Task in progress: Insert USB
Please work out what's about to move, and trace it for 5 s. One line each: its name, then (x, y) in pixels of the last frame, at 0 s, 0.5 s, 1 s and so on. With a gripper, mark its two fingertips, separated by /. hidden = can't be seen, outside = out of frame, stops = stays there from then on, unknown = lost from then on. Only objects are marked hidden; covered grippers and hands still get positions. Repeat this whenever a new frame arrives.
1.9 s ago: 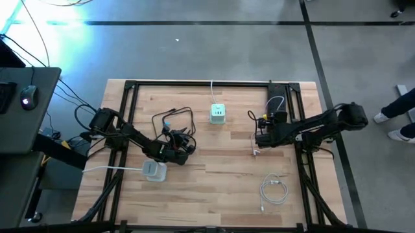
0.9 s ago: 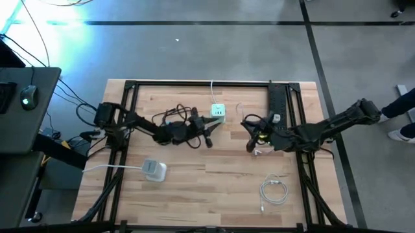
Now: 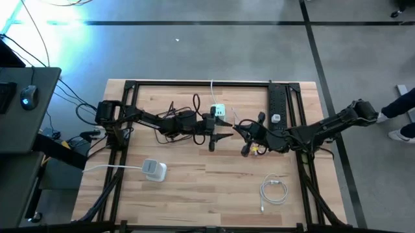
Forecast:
thin white USB cable: (250, 135) (250, 135) (249, 136) (249, 136) (253, 135) (264, 132) (268, 129) stops
robot's left gripper: (234, 126)/(234, 133) (237, 126)/(237, 130) (236, 130)/(236, 130) (235, 132)/(235, 132) (230, 128)/(230, 129) (208, 127)/(209, 129) (195, 126)/(196, 127) stops
robot's right gripper: (234, 126)/(234, 126) (234, 127)/(234, 127) (233, 128)/(233, 128) (230, 133)/(231, 129) (239, 120)/(239, 120) (274, 118)/(274, 118) (277, 115)/(277, 115) (277, 113)/(277, 113) (276, 115)/(276, 115) (277, 116)/(277, 116) (280, 116)/(280, 116)

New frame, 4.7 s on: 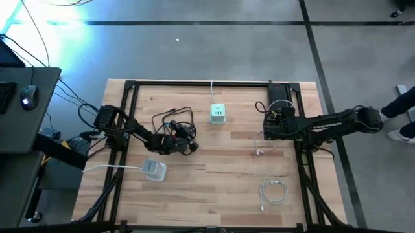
coiled white USB cable: (273, 191) (273, 191) (273, 191) (273, 191) (273, 191) (273, 191) (273, 191) (273, 191) (272, 190) (263, 176) (236, 165)
robot's right gripper: (280, 116)/(280, 116) (281, 117)/(281, 117) (283, 118)/(283, 118) (282, 118)/(282, 118) (281, 118)/(282, 118) (275, 119)/(286, 117) (266, 144)/(274, 137) (272, 187)/(274, 181) (274, 187)/(276, 181) (261, 174)/(261, 174) (228, 158)/(228, 158)

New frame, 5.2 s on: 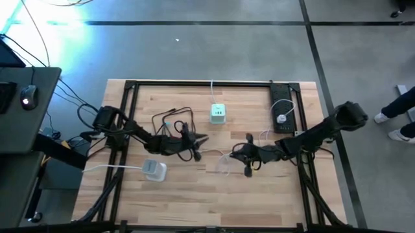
coiled white USB cable: (221, 161) (230, 159) (235, 158) (237, 158) (237, 157) (236, 154) (232, 152) (229, 153) stops
robot's left gripper: (208, 136)/(209, 138) (223, 140)/(225, 145) (224, 143)/(225, 149) (226, 146)/(227, 150) (229, 147)/(230, 150) (224, 147)/(224, 147) (218, 140)/(218, 140) (217, 140)/(217, 140) (215, 148)/(215, 148) (214, 151)/(214, 151) (214, 153)/(214, 153)
robot's right gripper: (230, 155)/(230, 155) (231, 150)/(231, 150) (232, 148)/(233, 148) (233, 148)/(233, 148) (232, 148)/(232, 148) (238, 149)/(239, 145) (237, 157)/(238, 146) (230, 147)/(230, 139) (228, 147)/(226, 139) (223, 155)/(220, 147) (222, 157)/(219, 149)

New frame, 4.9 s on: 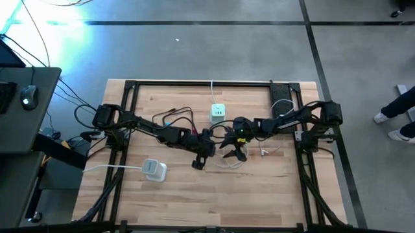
robot's left gripper: (214, 152)/(214, 152) (214, 152)/(214, 152) (214, 152)/(214, 152) (215, 152)/(215, 152) (210, 144)/(210, 145) (206, 138)/(206, 139) (209, 145)/(209, 145) (213, 153)/(213, 153) stops
robot's right gripper: (222, 158)/(219, 149) (222, 158)/(220, 151) (220, 158)/(218, 151) (221, 158)/(219, 152) (217, 151)/(217, 151) (215, 140)/(215, 140) (218, 150)/(217, 146) (220, 161)/(216, 154) (220, 165)/(216, 157) stops

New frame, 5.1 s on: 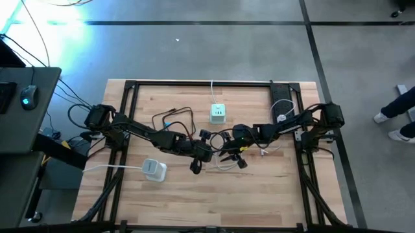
coiled white USB cable: (223, 158) (223, 158) (223, 158) (223, 158) (223, 158) (224, 156) (225, 145) (227, 135) (222, 135) (217, 136) (218, 139)
robot's left gripper: (214, 152)/(214, 152) (214, 151)/(214, 152) (215, 154)/(215, 154) (217, 154)/(217, 154) (218, 155)/(218, 155) (215, 151)/(215, 151) (203, 137)/(203, 139) (196, 138)/(196, 140) (203, 138)/(203, 139) (213, 134)/(214, 136) (217, 141)/(217, 145)
robot's right gripper: (220, 161)/(218, 158) (218, 159)/(218, 159) (221, 166)/(218, 161) (221, 166)/(217, 161) (220, 165)/(219, 163) (219, 163)/(218, 161) (214, 136)/(214, 134) (217, 115)/(217, 114) (212, 118)/(212, 116) (210, 135)/(210, 134) (210, 140)/(209, 139)

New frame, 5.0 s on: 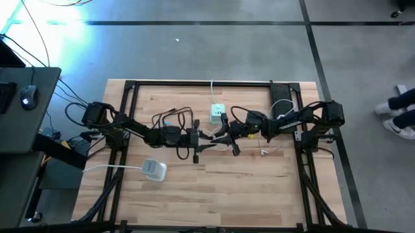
robot's left gripper: (217, 141)/(217, 145) (216, 135)/(217, 139) stops

